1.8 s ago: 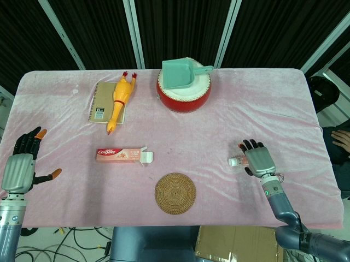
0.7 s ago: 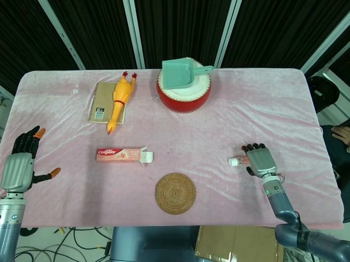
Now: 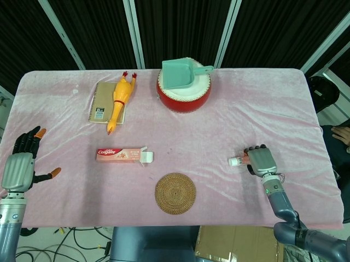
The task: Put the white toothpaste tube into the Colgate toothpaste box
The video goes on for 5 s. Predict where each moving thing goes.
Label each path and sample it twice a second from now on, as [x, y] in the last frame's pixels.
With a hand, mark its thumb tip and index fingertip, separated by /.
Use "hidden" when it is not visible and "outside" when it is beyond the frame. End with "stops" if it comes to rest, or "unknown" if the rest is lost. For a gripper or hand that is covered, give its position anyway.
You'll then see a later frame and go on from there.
toothpaste tube with white cap: [248, 160] [246, 158] [248, 154] [251, 152] [253, 151] [250, 148] [236, 135] [224, 126] [215, 122] [211, 124] [212, 125]
pink Colgate toothpaste box: [124, 156] [124, 156] [124, 156] [124, 156] [125, 155] [129, 151] [147, 142] [160, 138] [171, 135] [176, 136] [177, 139]
left robot hand: [60, 169]/[45, 129] [67, 169]/[54, 129] [85, 168]/[81, 132] [106, 169]/[109, 140] [117, 165]/[120, 146] [120, 159]/[123, 144] [138, 151]/[139, 134] [152, 148]/[152, 131] [163, 146]/[162, 128] [168, 147]/[168, 129] [170, 149]/[170, 131]
right robot hand: [249, 164]/[244, 153] [246, 162]/[243, 152] [248, 158]/[245, 149] [252, 155]/[249, 146] [254, 154]/[251, 145] [251, 152]/[248, 142] [240, 140]/[233, 129] [227, 132]/[220, 122] [217, 128]/[210, 118] [213, 130]/[205, 121] [213, 131]/[204, 123]

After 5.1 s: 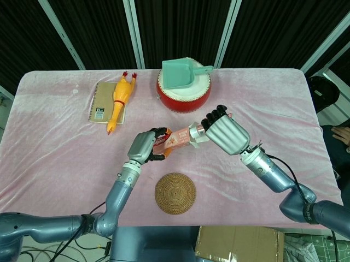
toothpaste tube with white cap: [212, 126] [211, 128] [210, 130] [208, 133] [204, 132] [196, 129] [182, 126] hidden hidden hidden hidden
pink Colgate toothpaste box: [177, 139] [177, 140] [177, 141] [178, 142] [182, 139] [184, 135] [179, 127] [175, 123] [156, 133] [132, 151] [132, 158]
left robot hand: [171, 149]/[171, 131] [172, 150]/[171, 132] [173, 151]/[171, 133] [174, 151]/[173, 133] [178, 149]/[178, 131] [180, 144]/[180, 126] [176, 138]/[174, 120] [168, 136]/[166, 118] [147, 144]/[147, 127] [124, 160]/[125, 144] [112, 164]/[110, 134]
right robot hand: [213, 132]/[204, 124] [212, 135]/[202, 128] [210, 136]/[201, 130] [209, 138]/[199, 132] [209, 138]/[199, 130] [209, 136]/[196, 122] [212, 130]/[192, 105] [227, 121]/[207, 87] [246, 122]/[228, 86] [261, 134]/[246, 96] [268, 144]/[261, 113]

